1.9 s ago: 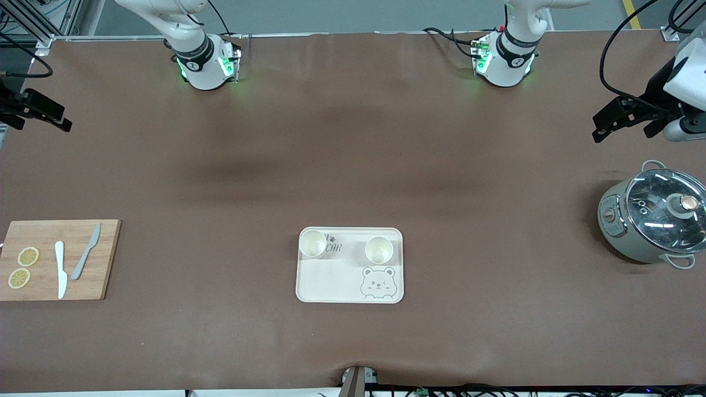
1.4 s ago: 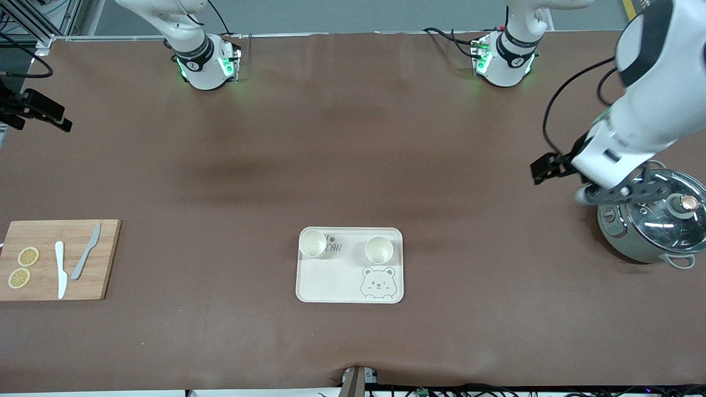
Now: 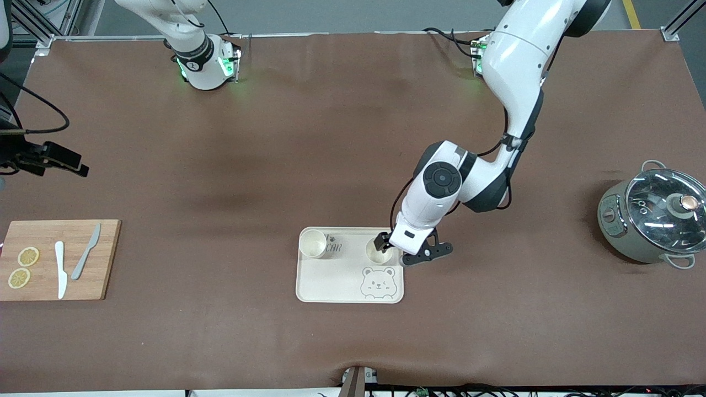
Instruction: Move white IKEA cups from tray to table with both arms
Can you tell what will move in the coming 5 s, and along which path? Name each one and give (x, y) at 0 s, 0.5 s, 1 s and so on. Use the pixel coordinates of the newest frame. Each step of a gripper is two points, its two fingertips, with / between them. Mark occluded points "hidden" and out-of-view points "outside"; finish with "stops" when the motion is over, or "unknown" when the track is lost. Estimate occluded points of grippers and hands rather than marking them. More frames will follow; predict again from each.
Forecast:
white cup: (313, 244) (313, 244) (313, 244) (313, 244) (313, 244) (313, 244) (313, 244) (312, 245) (311, 246) (306, 249) (265, 245)
white cup: (379, 250) (379, 250) (379, 250) (386, 252) (420, 241) (454, 230) (486, 220) (497, 219) (509, 218) (519, 217) (521, 216)
robot's left gripper: (383, 250)/(412, 242) (377, 250)/(403, 243) (385, 249)/(391, 247) (391, 254)/(392, 254) (423, 233)/(424, 233) (471, 222)/(472, 222) (493, 216)/(494, 215) (508, 210)/(509, 210) (520, 211)/(521, 211) (525, 213)/(526, 212) (529, 223)/(546, 211)
robot's right gripper: (45, 172)/(85, 172) (57, 184)/(95, 184) (77, 209)/(113, 209) (120, 248)/(153, 248) (187, 256)/(216, 262) (248, 236)/(275, 249) (277, 234)/(301, 249) (289, 232)/(311, 246) (297, 236)/(306, 242) (302, 242)/(302, 243) (250, 240)/(251, 240)

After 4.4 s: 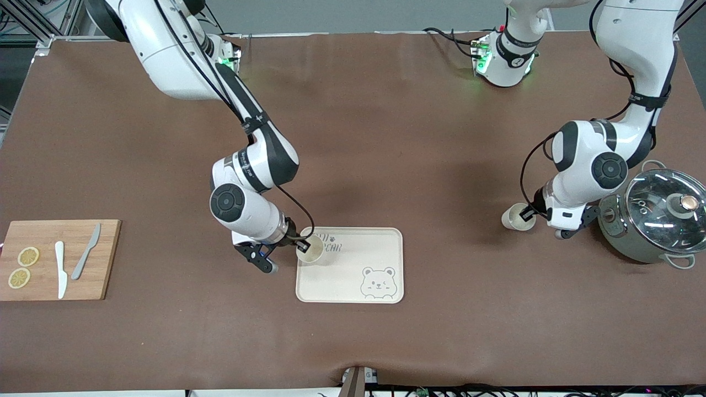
white cup: (310, 249) (272, 246) (201, 233) (185, 220) (168, 208) (160, 200) stops
robot's left gripper: (524, 213)/(525, 212) (527, 222)/(542, 212) (543, 220)/(572, 204) (567, 203)/(600, 185) (591, 178)/(629, 160) (594, 174)/(635, 160) (612, 153)/(659, 146) (612, 146)/(660, 140) (615, 148)/(663, 142) (617, 148)/(664, 142) (626, 149)/(674, 141)
robot's right gripper: (302, 242)/(303, 243) (258, 240)/(259, 240) (185, 228)/(186, 228) (134, 210)/(134, 210) (135, 202)/(136, 202) (145, 198)/(146, 198) (139, 193)/(156, 193) (91, 206)/(120, 204) (55, 218)/(97, 208) (35, 165)/(83, 155) (43, 148)/(87, 142)

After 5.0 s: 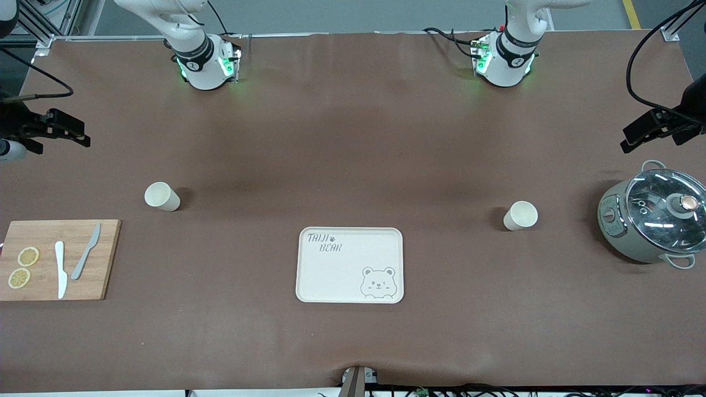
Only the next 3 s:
robot's left gripper: (625, 149)/(673, 142) (621, 149)/(669, 142) (610, 148)/(658, 142) (602, 151)/(649, 146) (598, 151)/(646, 147) (595, 151)/(643, 147) (591, 150)/(638, 146)
robot's right gripper: (43, 149)/(87, 143) (34, 138)/(79, 131) (33, 138)/(79, 132) (29, 139)/(76, 133) stops

